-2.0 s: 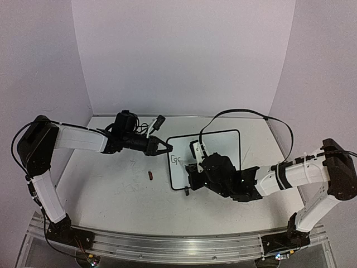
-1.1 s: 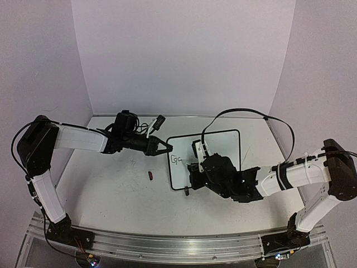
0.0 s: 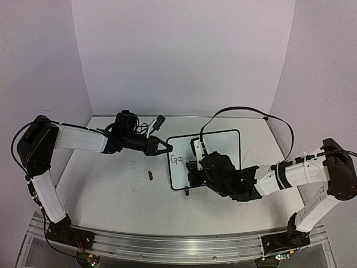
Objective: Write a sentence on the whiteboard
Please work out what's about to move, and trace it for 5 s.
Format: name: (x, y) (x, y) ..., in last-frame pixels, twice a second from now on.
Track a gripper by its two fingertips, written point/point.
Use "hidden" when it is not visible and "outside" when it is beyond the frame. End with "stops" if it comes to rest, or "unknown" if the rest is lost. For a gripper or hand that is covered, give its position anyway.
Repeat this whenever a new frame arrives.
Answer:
white marker pen: (187, 163) (190, 162) (190, 163) (190, 164) (190, 164) (190, 165) (192, 166) (191, 164) (192, 163) (194, 162) (195, 162)
right gripper: (186, 165)/(187, 162) (189, 164)/(191, 161) (189, 165)/(190, 162) (189, 165)/(190, 163) (189, 166)/(190, 164) (189, 166)/(190, 164) (191, 167)/(193, 165) (190, 165)/(192, 163) (191, 165)/(192, 162) (193, 163)/(195, 161) (194, 163)/(195, 161)

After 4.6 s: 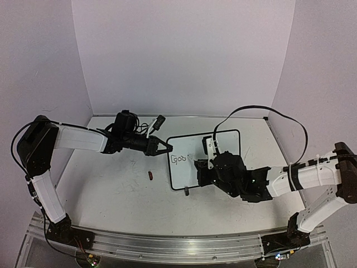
white marker pen: (195, 161) (195, 162) (194, 162) (194, 164) (195, 166) (195, 163) (195, 160) (195, 157) (196, 163) (201, 163) (207, 159)
right gripper: (194, 163)/(196, 161) (194, 163)/(195, 161) (193, 164)/(195, 161) (193, 165)/(194, 163) (193, 167)/(195, 165) (194, 164)/(195, 162) (194, 161)/(196, 159) (194, 159)/(196, 156) (195, 164)/(196, 161) (199, 164)/(201, 162) (205, 160)/(207, 158)

